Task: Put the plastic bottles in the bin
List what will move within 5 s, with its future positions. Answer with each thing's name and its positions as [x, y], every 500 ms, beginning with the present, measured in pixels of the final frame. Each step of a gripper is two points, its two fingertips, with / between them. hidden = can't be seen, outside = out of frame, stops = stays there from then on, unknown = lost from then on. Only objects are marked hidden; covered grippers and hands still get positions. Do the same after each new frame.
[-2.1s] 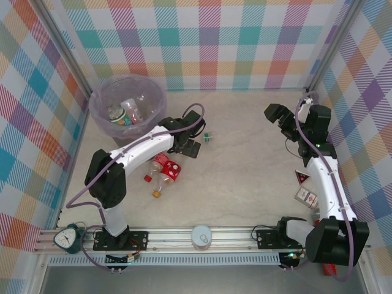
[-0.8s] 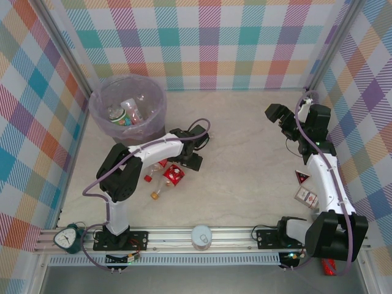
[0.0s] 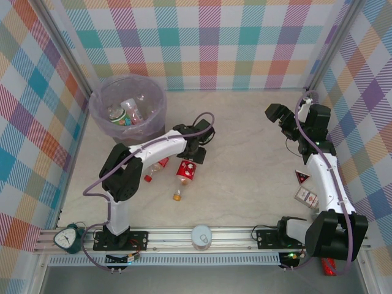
orange-capped bottle with red label: [187, 168] [192, 129] [157, 79] [118, 61] hidden hidden hidden hidden [116, 109] [119, 104] [120, 105]
robot's left gripper: [187, 155]/[198, 159] [191, 112]/[203, 114] [148, 59]/[161, 58] [96, 44]/[110, 39] [92, 55]/[105, 51] [100, 80]/[112, 77] [104, 96]/[115, 92] [104, 97]/[119, 93] [99, 88]/[120, 82] [101, 70]/[118, 66] [108, 84]/[122, 82]

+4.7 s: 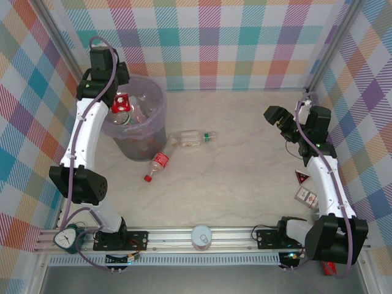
orange-capped bottle with red label: [120, 102] [120, 106] [120, 111] [116, 112] [111, 111] hidden [108, 110] stops
robot's left gripper: [105, 72]/[119, 69] [108, 88]/[121, 85] [111, 94]/[123, 91] [104, 106]/[126, 100] [95, 87]/[124, 84] [169, 88]/[194, 102] [207, 115]/[222, 130] [199, 124]/[213, 137] [200, 128]/[213, 141] [205, 134]/[213, 142] [207, 134]/[213, 140]
robot's right gripper: [266, 111]/[277, 123] [265, 112]/[276, 124] [264, 111]/[275, 123] [263, 110]/[273, 122] [263, 109]/[273, 120] [269, 110]/[282, 122] [287, 115]/[299, 128] [286, 114]/[296, 128] stops

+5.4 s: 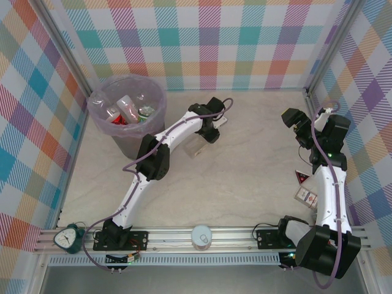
clear bottle with green neck band: [200, 142] [201, 143] [209, 130] [196, 104] [162, 73] [140, 73] [138, 85] [137, 96] [137, 101] [138, 100] hidden
robot's left gripper: [208, 135]/[213, 139] [209, 134]/[214, 139] [215, 117]/[221, 120] [212, 94]/[219, 97] [135, 51]/[144, 49] [127, 58]/[135, 56] [129, 74]/[137, 72] [127, 80]/[134, 78] [120, 81]/[130, 78] [109, 83]/[129, 76] [131, 85]/[150, 85]

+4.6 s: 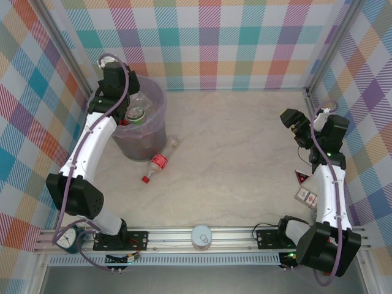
red-capped cola bottle: [162, 157] [162, 157] [162, 157] [163, 159] [168, 163] [176, 168] [185, 161] [196, 141] [171, 82] [129, 53] [119, 66]
robot's left gripper: [109, 82]/[128, 76] [144, 88]/[164, 91] [169, 129]/[186, 139] [164, 145]/[179, 155] [162, 151]/[177, 160] [176, 158]/[189, 167] [183, 156]/[191, 161] [199, 124]/[208, 127] [165, 68]/[174, 68] [121, 40]/[129, 37] [97, 54]/[106, 51]

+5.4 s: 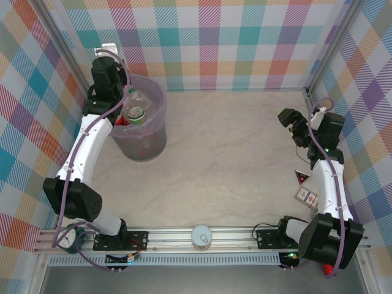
orange-capped bottle with red label: [108, 111] [109, 111] [109, 112] [110, 112] [110, 113] [114, 112] [120, 110] [119, 108] [120, 107] [134, 106] [147, 105]
clear bottle with green neck band: [140, 100] [143, 102] [145, 100] [146, 100] [145, 99] [146, 98] [146, 97] [146, 96] [146, 97] [162, 96] [178, 97]
red-capped cola bottle: [116, 83] [127, 93] [127, 101] [129, 100] [130, 100] [129, 103] [127, 105] [126, 103] [126, 103] [141, 102] [154, 103]
bin with purple liner: [130, 116] [130, 116] [130, 116] [130, 116] [130, 116] [130, 116] [130, 116] [130, 116] [131, 116] [148, 115] [164, 115]
robot's left gripper: [107, 62]/[116, 62] [124, 76]/[132, 77] [126, 87]/[133, 88] [122, 87]/[142, 90] [115, 67]/[135, 66] [124, 78]/[135, 77] [118, 83]/[134, 80] [93, 76]/[119, 68] [84, 114]/[92, 94] [105, 110]/[113, 92] [147, 107]/[159, 94]
robot's right gripper: [279, 114]/[289, 127] [279, 114]/[289, 127] [279, 114]/[289, 127] [279, 114]/[289, 127] [277, 113]/[287, 127] [276, 114]/[286, 127] [275, 113]/[285, 126] [274, 112]/[284, 125] [271, 111]/[282, 123] [269, 111]/[280, 123] [268, 111]/[278, 122]

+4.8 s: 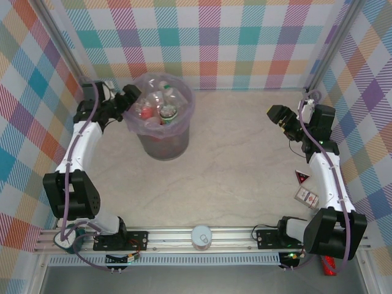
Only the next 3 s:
orange-capped bottle with red label: [144, 105] [150, 106] [157, 107] stops
clear bottle with green neck band: [174, 96] [185, 99] [197, 102] stops
red-capped cola bottle: [152, 102] [158, 105] [164, 109] stops
bin with purple liner: [160, 115] [170, 116] [180, 118] stops
robot's left gripper: [130, 108]/[140, 94] [148, 105]/[162, 92] [99, 91]/[115, 78] [105, 151]/[124, 140] [115, 150]/[135, 144] [118, 147]/[139, 143] [120, 147]/[141, 143]
robot's right gripper: [268, 111]/[278, 122] [267, 111]/[278, 122] [262, 113]/[276, 121] [256, 133]/[274, 139] [255, 140]/[275, 141] [258, 141]/[278, 141] [260, 142]/[280, 143]

